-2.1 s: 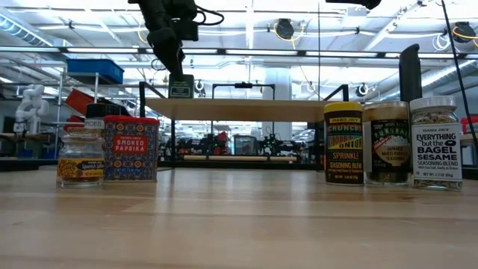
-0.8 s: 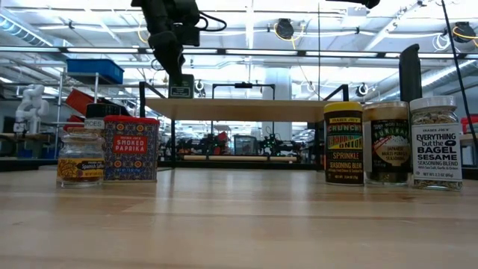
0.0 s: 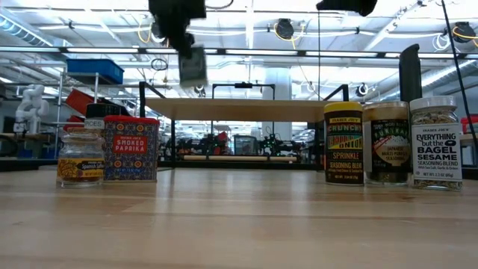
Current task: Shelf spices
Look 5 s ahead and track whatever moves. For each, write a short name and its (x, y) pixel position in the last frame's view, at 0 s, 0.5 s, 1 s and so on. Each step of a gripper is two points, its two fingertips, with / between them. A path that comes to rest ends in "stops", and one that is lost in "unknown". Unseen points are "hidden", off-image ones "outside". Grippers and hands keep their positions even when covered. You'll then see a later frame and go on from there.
green black pepper tin: (193, 66) (214, 14) (226, 1) (236, 3) (245, 6) (246, 8) (246, 10) (250, 8) (254, 5) hidden hidden
robot's left gripper: (192, 63)/(189, 57) (213, 2)/outside outside outside outside outside outside outside outside outside outside
robot's right gripper: outside/(316, 8) outside outside/(249, 3) outside/(244, 4) outside/(245, 6) outside/(244, 5) outside/(244, 5) (242, 4)/(247, 11) outside outside outside

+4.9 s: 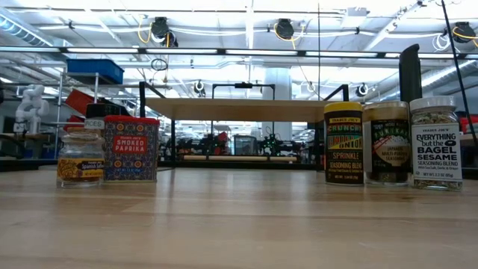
green black pepper tin: hidden (403, 0) (431, 15) (439, 66) (448, 102) (452, 111) (450, 111) (446, 107) (442, 103) (437, 97) (432, 90)
robot's left gripper: outside outside outside outside outside outside (317, 7)/outside (366, 58)/(399, 20) (379, 71)/(415, 40) (377, 77)/(411, 47) (378, 91)/(411, 64)
robot's right gripper: outside outside (426, 12)/(410, 34) (433, 62)/(415, 77) (456, 91)/(434, 104) (454, 106)/(433, 114) (453, 105)/(432, 113) (452, 102)/(431, 110) (440, 98)/(421, 107) (440, 94)/(420, 103) (426, 86)/(409, 95)

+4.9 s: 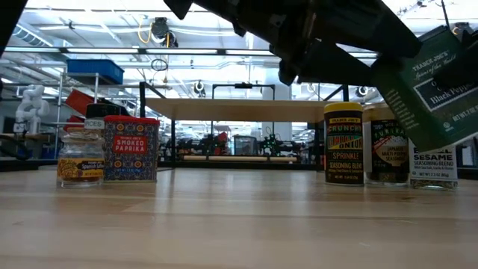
green black pepper tin: (433, 90) (429, 90) (429, 90) (431, 90) (432, 89) (433, 87) (406, 92) (379, 97) (355, 104) (348, 123) (347, 140)
robot's left gripper: (380, 80)/(413, 50) (388, 87)/(418, 65) (391, 82)/(420, 61) (393, 81)/(416, 63) (396, 80)/(415, 64) (400, 74)/(419, 56) (369, 47)/(380, 29) (343, 83)/(352, 77) (334, 95)/(341, 92) (331, 115)/(337, 114) (332, 128)/(338, 128)
robot's right gripper: (430, 85)/(412, 95) (423, 87)/(407, 96) (424, 87)/(407, 96) (423, 87)/(407, 96) (425, 87)/(407, 97) (454, 64)/(407, 96) outside/(433, 63) outside/(405, 19) outside/(388, 7) stops

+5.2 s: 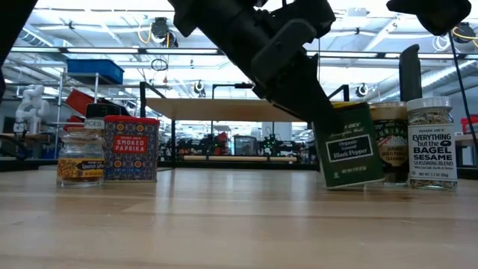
robot's left gripper: (333, 127)/(339, 127) (337, 121)/(346, 121) (337, 114)/(349, 114) (333, 61)/(344, 52) (303, 19)/(310, 2) (271, 25)/(274, 9) (233, 22)/(237, 9) outside outside outside outside
robot's right gripper: outside/(389, 7) outside/(389, 6) outside/(389, 6) outside/(389, 7) outside/(390, 11) outside/(383, 8) outside outside outside outside outside

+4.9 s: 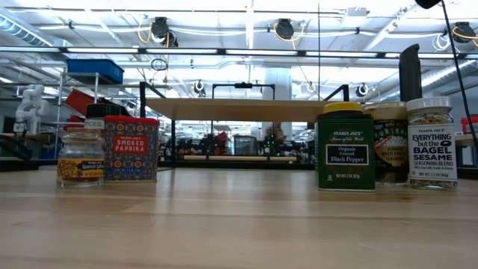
robot's left gripper: outside outside outside outside (149, 10)/outside (110, 22)/(106, 7) (72, 96)/(68, 84) (84, 113)/(82, 105) (78, 118)/(73, 113) (81, 133)/(76, 136) (87, 143)/(84, 146)
robot's right gripper: outside outside outside (407, 2)/(407, 2) (411, 4)/(411, 4) (411, 5)/(411, 5) stops

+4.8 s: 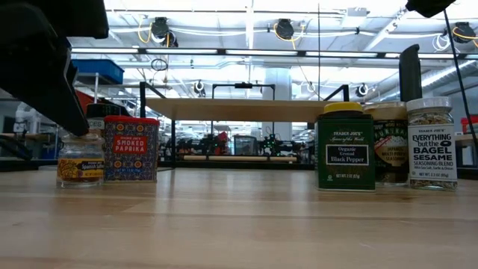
small glass saffron jar: (81, 158) (81, 158) (80, 158) (79, 158) (78, 158) (74, 158) (78, 137) (118, 98) (166, 57) (204, 29) (202, 56)
robot's left gripper: (86, 131)/(83, 135) (92, 143)/(90, 146) (100, 144)/(99, 146) (93, 149)/(90, 150) (91, 149)/(89, 151) (85, 151)/(81, 152) (92, 134)/(82, 131) (128, 75)/(116, 62) (202, 13)/(198, 3) (210, 25)/(207, 23) (208, 50)/(202, 50)

